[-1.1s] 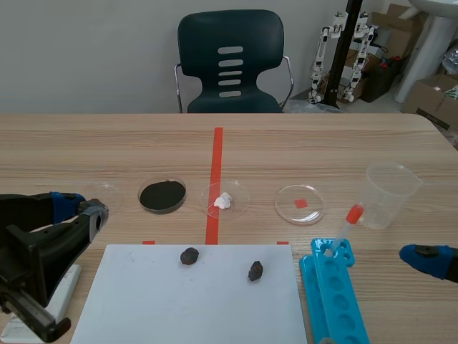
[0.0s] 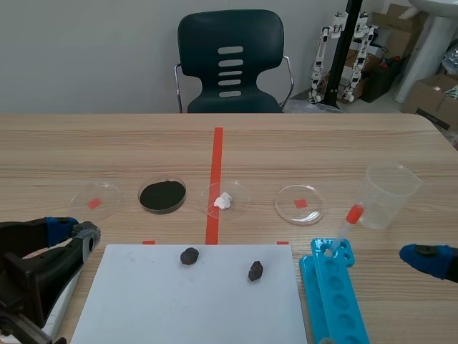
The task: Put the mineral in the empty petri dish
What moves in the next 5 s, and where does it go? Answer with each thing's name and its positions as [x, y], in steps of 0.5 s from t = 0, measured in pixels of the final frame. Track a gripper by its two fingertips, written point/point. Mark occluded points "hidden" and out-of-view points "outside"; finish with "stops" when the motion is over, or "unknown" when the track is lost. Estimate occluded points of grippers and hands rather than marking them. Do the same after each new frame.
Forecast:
robot's left gripper: [76, 228]/[87, 234] [86, 234]/[97, 239] [99, 218]/[109, 221] [99, 182]/[108, 183] [84, 177]/[93, 178] [87, 190]/[95, 190] [88, 190]/[97, 191] [80, 191]/[105, 192] [67, 186]/[114, 188] [58, 186]/[107, 190] [58, 186]/[107, 190]

